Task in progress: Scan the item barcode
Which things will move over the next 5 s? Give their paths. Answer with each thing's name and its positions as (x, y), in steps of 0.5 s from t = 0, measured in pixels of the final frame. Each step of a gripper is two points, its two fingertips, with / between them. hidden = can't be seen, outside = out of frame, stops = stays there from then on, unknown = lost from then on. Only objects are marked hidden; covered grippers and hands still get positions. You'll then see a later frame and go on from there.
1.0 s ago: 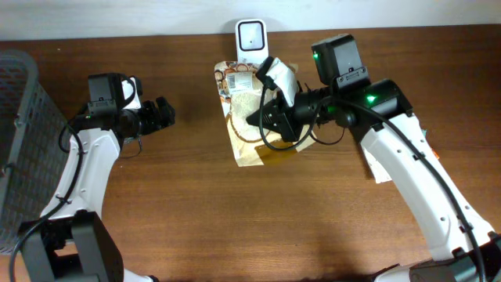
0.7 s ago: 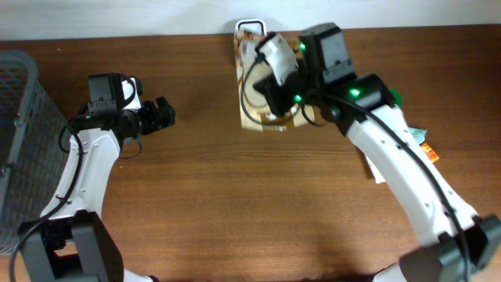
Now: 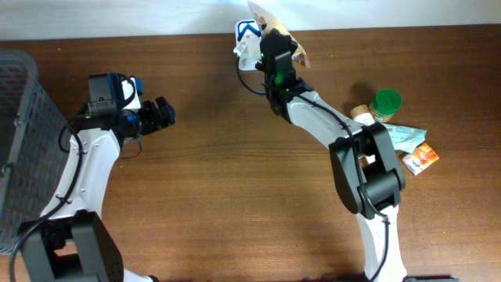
beige and brown food pouch: (279, 34) (288, 50) (303, 69) (319, 89) (378, 135) (387, 149) stops
robot's left gripper: (141, 125)/(173, 112) (141, 125)/(173, 112) (141, 125)/(173, 112) (141, 125)/(173, 112) (141, 125)/(173, 112) (141, 125)/(173, 112) (141, 125)/(173, 112) (141, 125)/(173, 112) (141, 125)/(173, 112) (141, 125)/(173, 112) (122, 145)/(168, 154)
robot's right gripper: (274, 32)/(274, 31) (279, 36)/(279, 35) (277, 28)/(277, 28) (304, 55)/(304, 55) (391, 134)/(391, 134) (403, 113)/(442, 120) (423, 142)/(482, 143) (360, 163)/(410, 150) (345, 174)/(386, 165) stops

